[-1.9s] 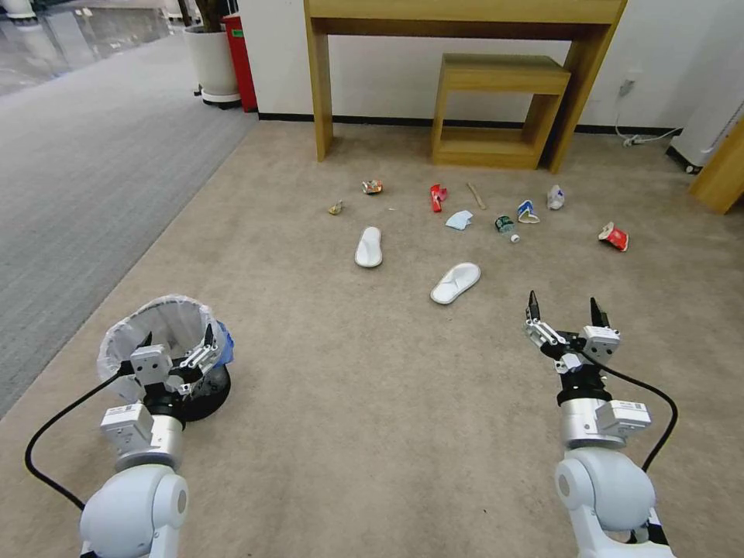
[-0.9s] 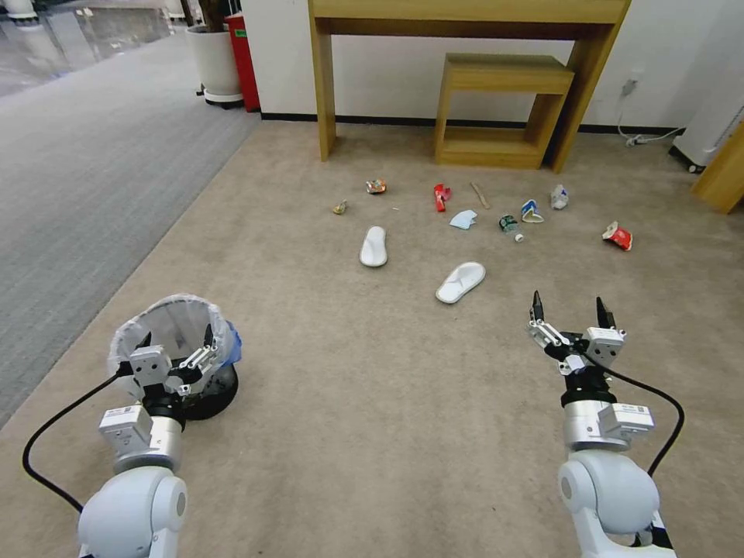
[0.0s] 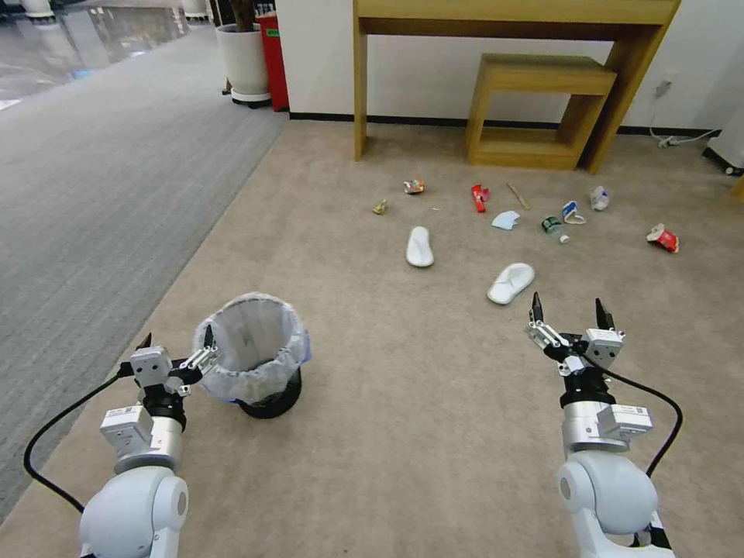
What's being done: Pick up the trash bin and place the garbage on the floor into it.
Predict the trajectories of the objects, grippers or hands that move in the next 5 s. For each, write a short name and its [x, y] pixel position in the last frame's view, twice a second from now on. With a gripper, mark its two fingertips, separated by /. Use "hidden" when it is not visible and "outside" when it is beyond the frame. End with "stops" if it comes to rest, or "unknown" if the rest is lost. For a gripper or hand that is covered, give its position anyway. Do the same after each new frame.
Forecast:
trash bin with plastic liner: [252, 353] [291, 353] [307, 353] [307, 353] [307, 353] [307, 358] [305, 366] [304, 382] [300, 404] [298, 413] [298, 418]
robot's left gripper: [153, 340]/[213, 330] [153, 340]/[213, 330] [154, 342]/[213, 332] [153, 343]/[212, 333] [150, 343]/[210, 333] [151, 344]/[211, 333] [151, 344]/[211, 334] [151, 345]/[211, 334] [151, 344]/[211, 334] [156, 346]/[216, 337] [202, 353]/[255, 346]

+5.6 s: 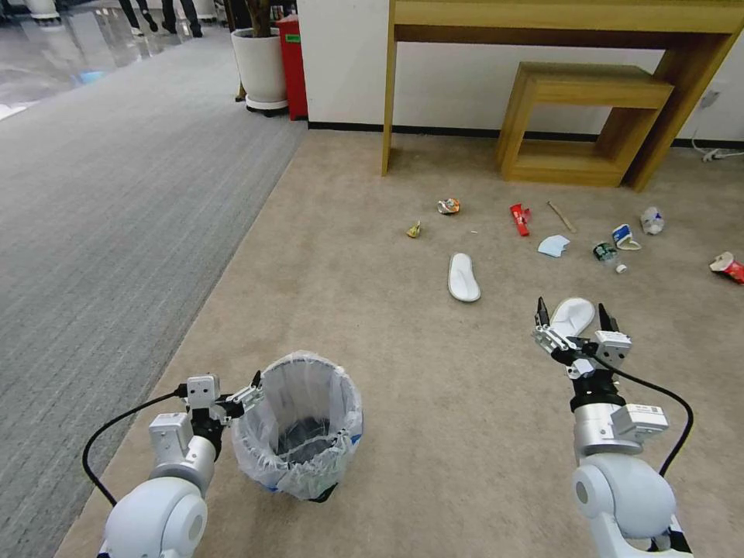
robot's left gripper: [209, 379]/[261, 376] [215, 403]/[267, 398] [223, 417]/[274, 411] [225, 422]/[275, 415] [226, 426]/[275, 418] [226, 428]/[275, 420] [221, 429]/[271, 420] [219, 430]/[268, 420] [218, 432]/[267, 422] stops

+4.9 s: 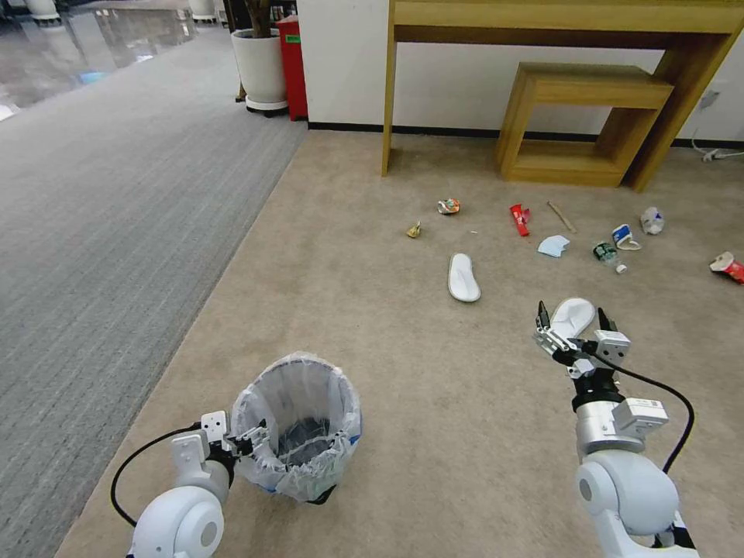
trash bin with plastic liner: [295, 428] [296, 431] [298, 435] [298, 433] [295, 435] [290, 435] [285, 422] [282, 411] [275, 414] [269, 411] [266, 409]
robot's left gripper: [219, 436]/[266, 426] [234, 432]/[255, 428] [247, 430]/[248, 430] [250, 430]/[251, 430] [247, 428]/[248, 427] [241, 417]/[242, 417] [235, 400]/[235, 400] [234, 393]/[235, 393] [224, 397]/[224, 397] [217, 395]/[217, 394] [217, 392]/[217, 392]
robot's right gripper: [601, 311]/[542, 304] [603, 310]/[543, 303] [604, 310]/[544, 303] [605, 314]/[545, 307] [602, 315]/[542, 308] [600, 315]/[541, 308] [598, 316]/[539, 309] [596, 319]/[537, 314] [598, 321]/[538, 316] [599, 325]/[538, 320] [603, 326]/[541, 320]

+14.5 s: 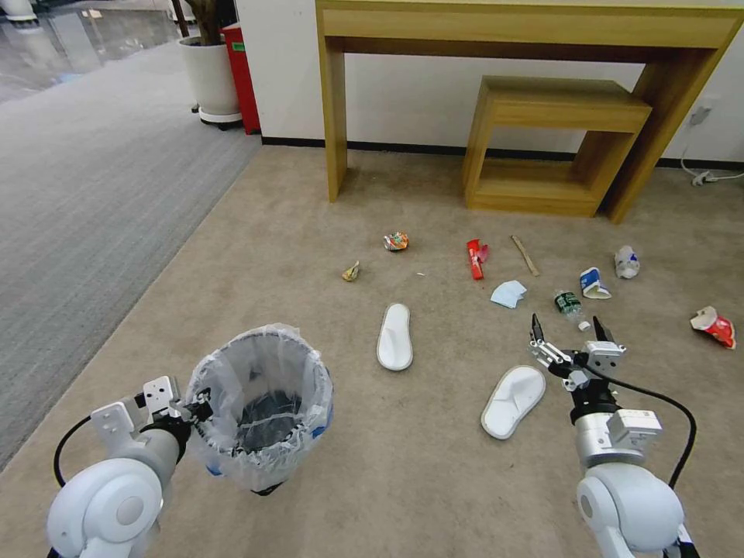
robot's right gripper: [596, 320]/[535, 317] [594, 321]/[534, 318] [594, 322]/[533, 320] [594, 324]/[533, 320] [590, 347]/[533, 342] [592, 381]/[536, 376] [584, 427]/[530, 416] [563, 455]/[512, 435] [555, 467]/[507, 441] [551, 459]/[505, 432] [553, 443]/[509, 417]

